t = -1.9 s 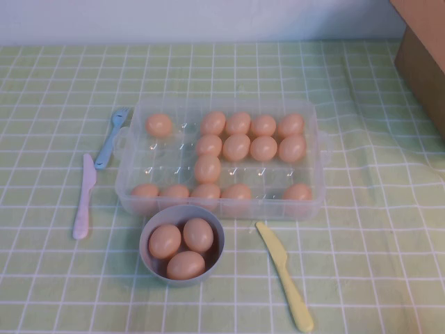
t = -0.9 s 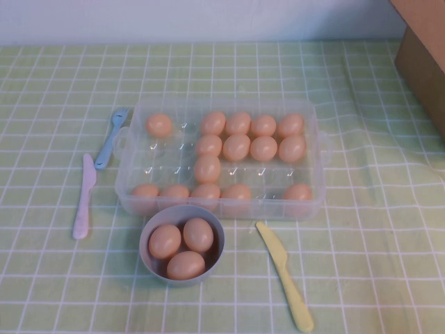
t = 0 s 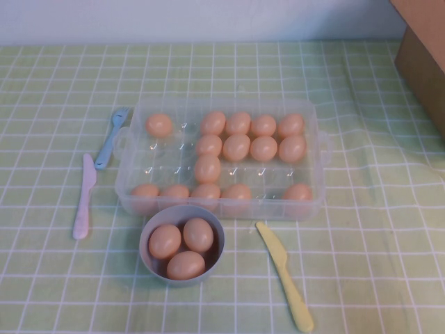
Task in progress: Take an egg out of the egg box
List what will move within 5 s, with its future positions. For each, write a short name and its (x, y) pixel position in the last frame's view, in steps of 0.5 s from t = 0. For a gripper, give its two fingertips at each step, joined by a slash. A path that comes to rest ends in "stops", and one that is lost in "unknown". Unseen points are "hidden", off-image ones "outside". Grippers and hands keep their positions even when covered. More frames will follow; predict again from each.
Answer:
robot's right gripper: outside outside (418, 245)/(418, 245) (346, 222)/(346, 222) (293, 190)/(293, 190) (269, 157)/(284, 149) (269, 161)/(291, 145) (260, 147)/(277, 127) (258, 153)/(275, 135) (253, 153)/(271, 136) (253, 157)/(270, 140)

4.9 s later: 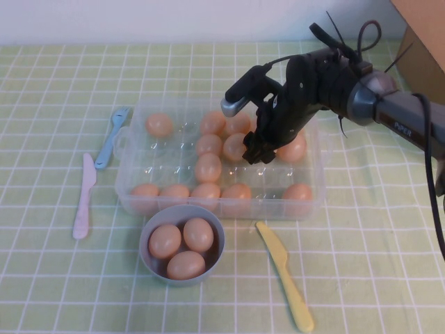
brown egg: hidden hidden (248, 148) (195, 202) (179, 217) (176, 217) (175, 216) hidden (175, 214) stops
robot's right gripper: (253, 157)/(270, 139) (257, 156)/(273, 139) (250, 145)/(271, 128) (169, 214)/(190, 192) (165, 226)/(188, 209) (159, 224)/(186, 205) (159, 210)/(188, 189) (155, 212)/(168, 202) (239, 222)/(239, 222) (366, 225)/(366, 225) (444, 270)/(444, 270)

